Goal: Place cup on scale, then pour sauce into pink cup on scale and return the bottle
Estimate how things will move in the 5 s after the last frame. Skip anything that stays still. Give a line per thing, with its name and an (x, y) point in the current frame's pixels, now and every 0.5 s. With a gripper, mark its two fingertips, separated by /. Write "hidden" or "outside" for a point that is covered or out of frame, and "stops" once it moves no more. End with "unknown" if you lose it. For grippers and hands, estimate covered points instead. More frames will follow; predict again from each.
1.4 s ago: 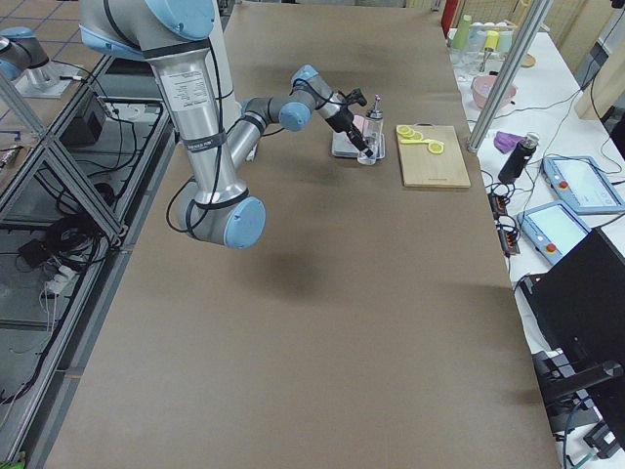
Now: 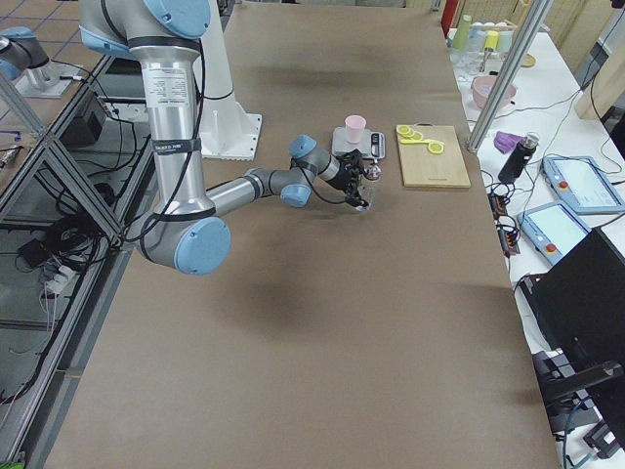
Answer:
robot's right gripper: (365, 192)/(367, 206) (365, 197)/(367, 210) (365, 200)/(367, 213) (365, 201)/(366, 214) (365, 200)/(367, 213) (365, 199)/(367, 212) (365, 201)/(366, 214) (364, 199)/(366, 216) (364, 197)/(366, 215) (357, 193)/(359, 212) (341, 200)/(343, 220)

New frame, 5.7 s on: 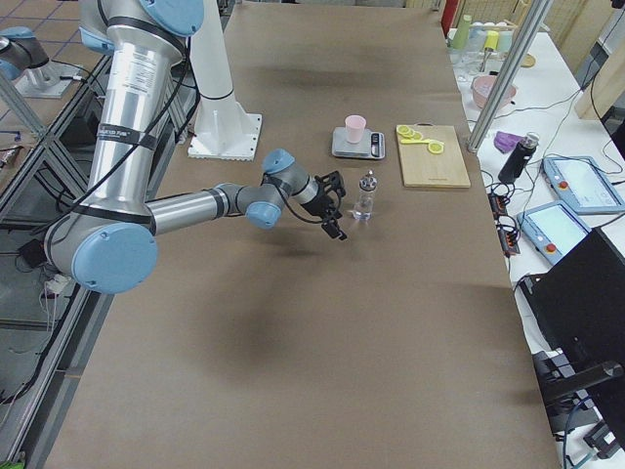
robot's right gripper: (341, 219)/(345, 238) (366, 252)/(374, 275) (372, 281)/(380, 309) (348, 294)/(351, 326) (338, 300)/(343, 333) (336, 293)/(341, 326) (333, 293)/(337, 326) (332, 288)/(336, 321) stops

